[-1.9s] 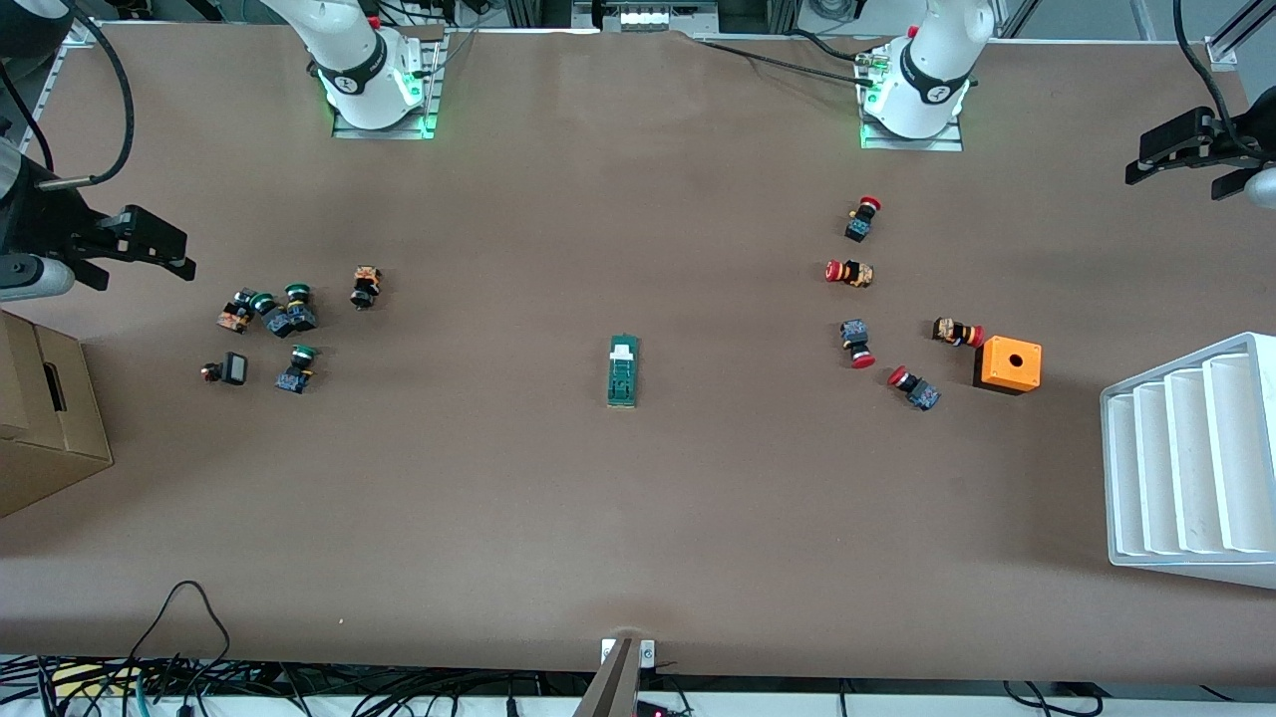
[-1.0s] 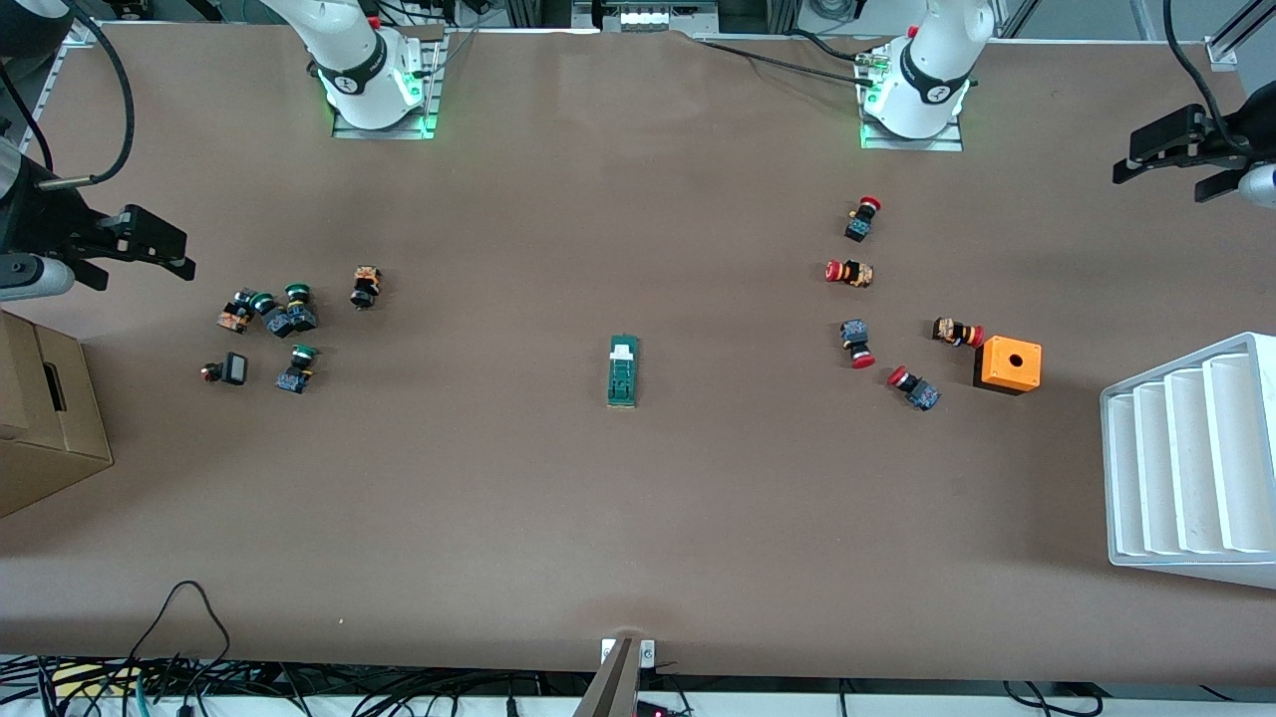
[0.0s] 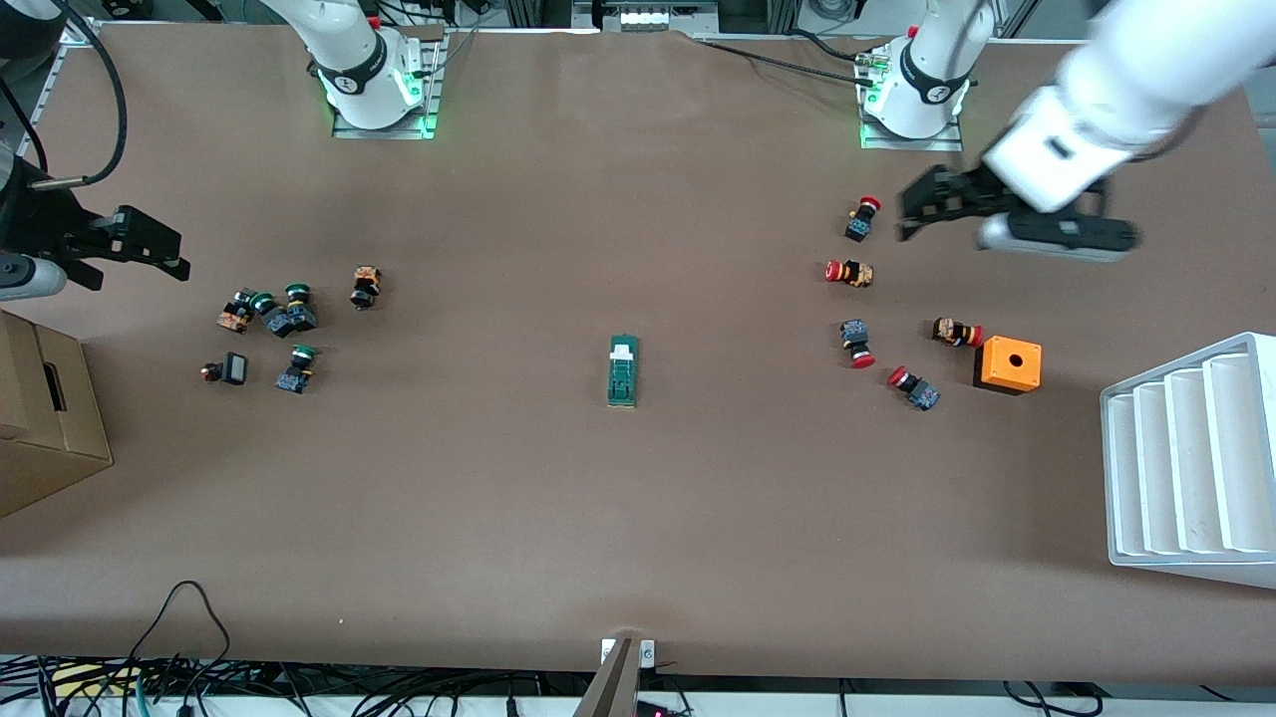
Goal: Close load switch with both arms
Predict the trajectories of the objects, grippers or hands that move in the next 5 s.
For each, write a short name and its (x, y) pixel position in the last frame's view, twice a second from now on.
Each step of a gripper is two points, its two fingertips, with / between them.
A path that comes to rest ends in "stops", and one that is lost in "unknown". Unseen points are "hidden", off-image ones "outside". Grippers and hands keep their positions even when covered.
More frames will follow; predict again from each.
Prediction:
robot's left gripper: (904, 234)/(977, 242) (752, 268)/(818, 274) (686, 289)/(748, 292) (644, 309)/(700, 308) (618, 305)/(673, 304) (602, 316)/(654, 315) (600, 318)/(650, 319) (602, 332)/(652, 332) (599, 341)/(648, 341) (602, 346)/(642, 347) (607, 348)/(640, 348)
robot's right gripper: (104, 283)/(184, 274) (104, 283)/(182, 274) (102, 283)/(181, 275) (95, 282)/(174, 275) (89, 282)/(168, 274) (101, 297)/(174, 282) (118, 331)/(188, 311) (185, 416)/(245, 411) (334, 448)/(379, 474) (452, 433)/(479, 481) (545, 387)/(563, 440)

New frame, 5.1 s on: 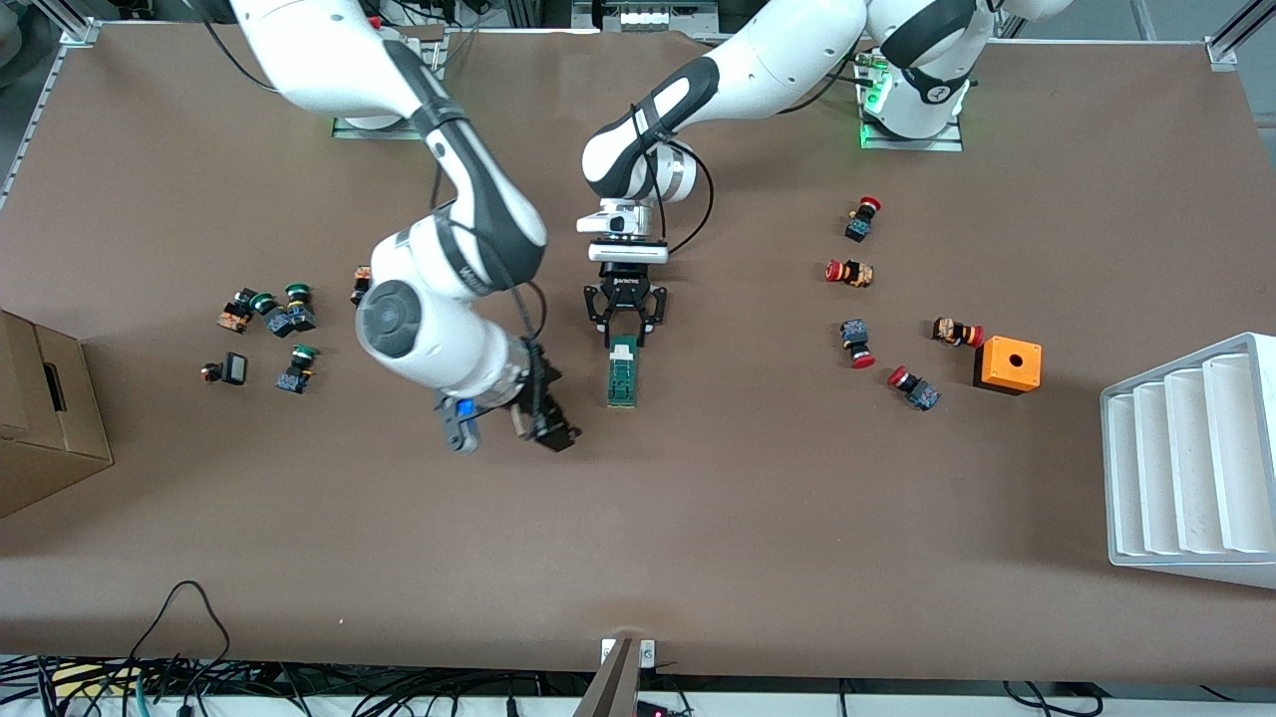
robot's right gripper: (553, 382)/(571, 435) (598, 349)/(613, 391) (613, 340)/(623, 369) (619, 336)/(629, 363) (620, 343)/(628, 365) (620, 344)/(626, 360) (620, 345)/(625, 358) (618, 350)/(622, 361) (613, 357)/(616, 368) (622, 351)/(626, 362) (623, 354)/(626, 361)

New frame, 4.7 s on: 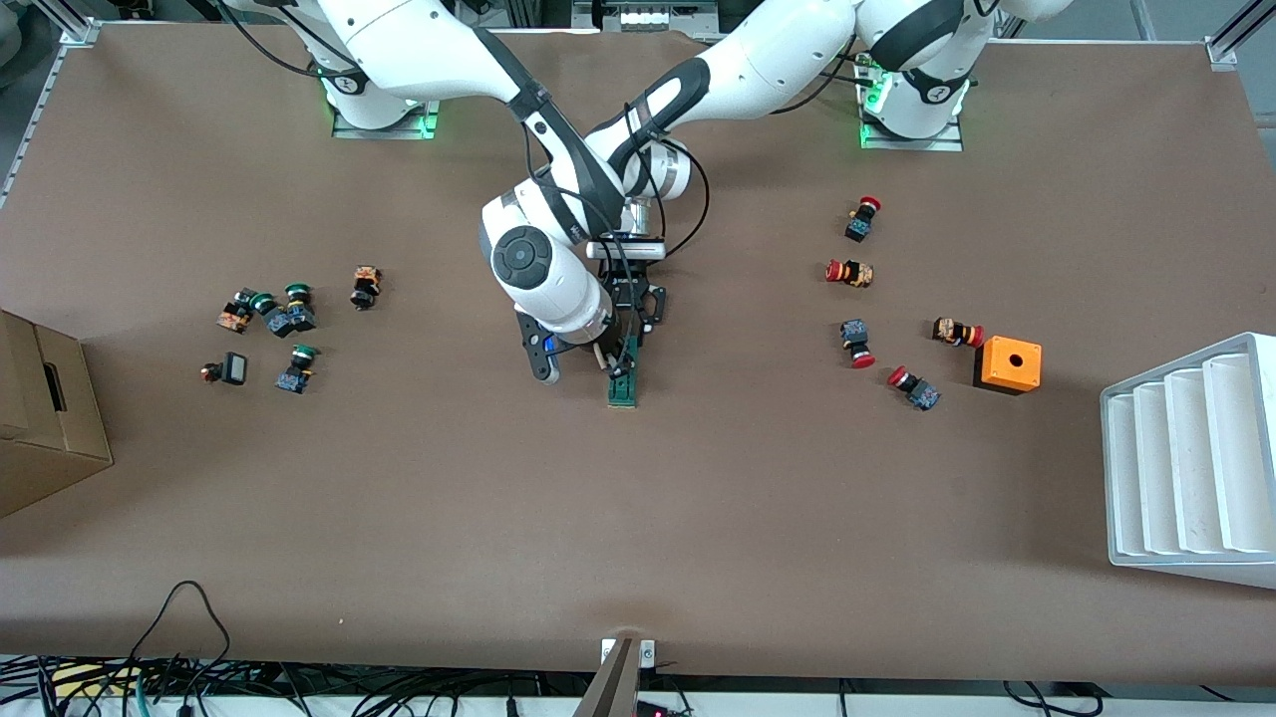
white lever of green load switch: (622, 358) (622, 364) (622, 369) (622, 374) (622, 381) (622, 388) (622, 394) stops
robot's right gripper: (623, 352)/(626, 361) (622, 357)/(624, 365) (621, 365)/(623, 373) (620, 372)/(622, 380) (613, 384)/(616, 394) (613, 387)/(616, 398) (613, 392)/(616, 404) (613, 396)/(616, 408) (613, 396)/(616, 409) (597, 384)/(605, 419) (507, 369)/(532, 421)

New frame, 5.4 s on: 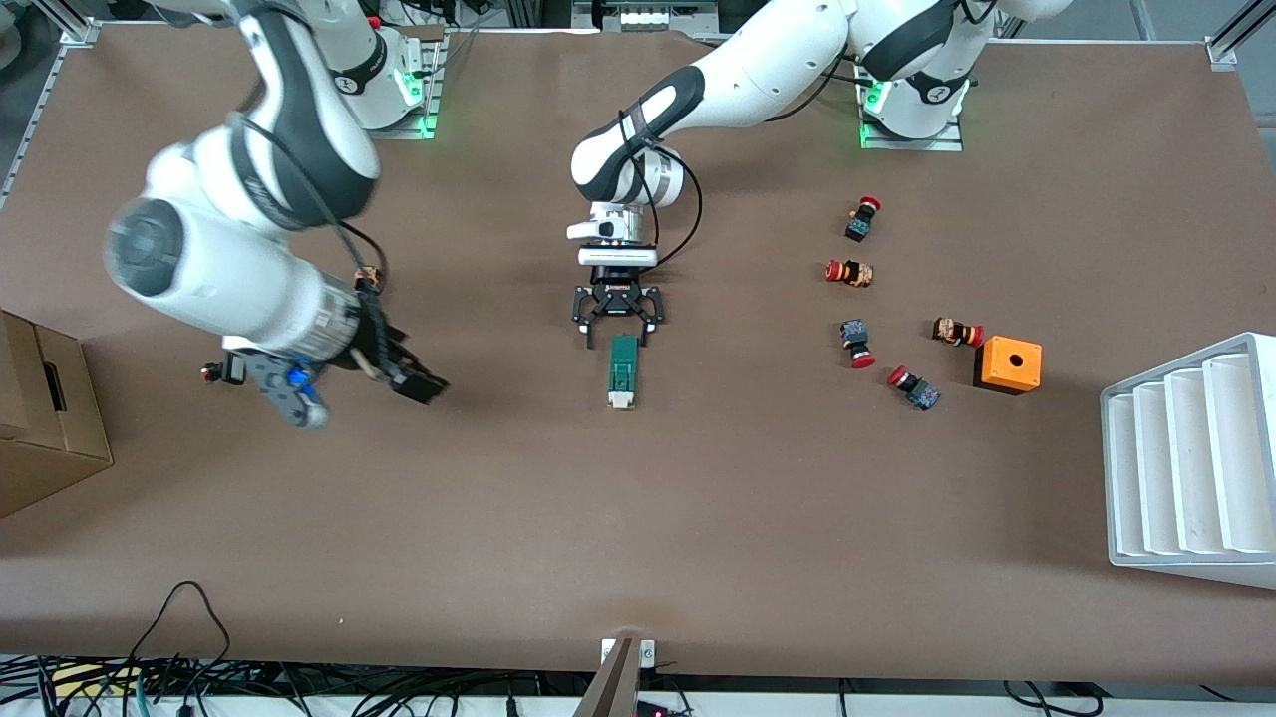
robot's left gripper: (592, 350)/(642, 350) (600, 359)/(651, 356) (590, 347)/(642, 342) (590, 341)/(646, 333) (620, 338)/(680, 323) (684, 327)/(753, 312) (816, 333)/(896, 320) (939, 357)/(1022, 341) (1022, 349)/(1111, 339) (1110, 327)/(1199, 325) (1123, 316)/(1212, 322)
robot's right gripper: (398, 342)/(437, 386) (262, 296)/(318, 320) (147, 275)/(218, 277) (103, 272)/(177, 271) (99, 283)/(174, 281) (72, 285)/(152, 283) (70, 290)/(151, 287) (65, 297)/(151, 291) stops

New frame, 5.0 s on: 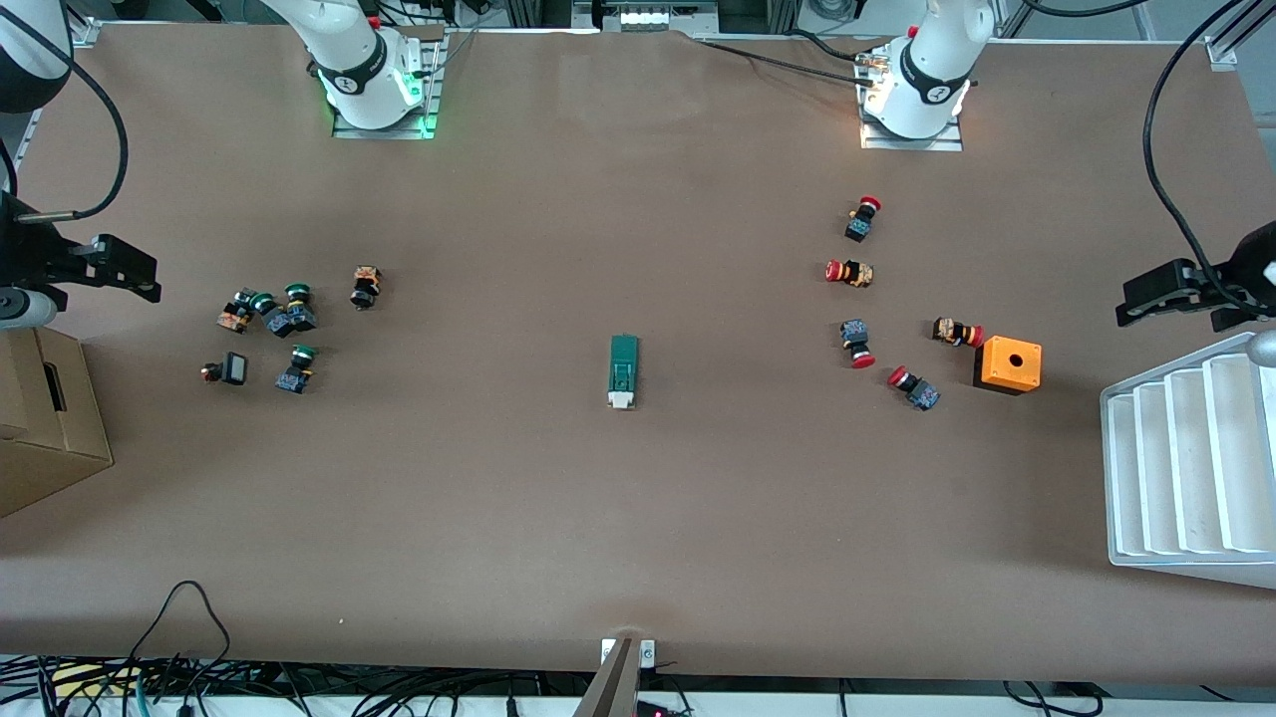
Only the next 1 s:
robot's left gripper: (1123, 317)/(1213, 322) (1115, 295)/(1202, 305) (1093, 288)/(1174, 298)

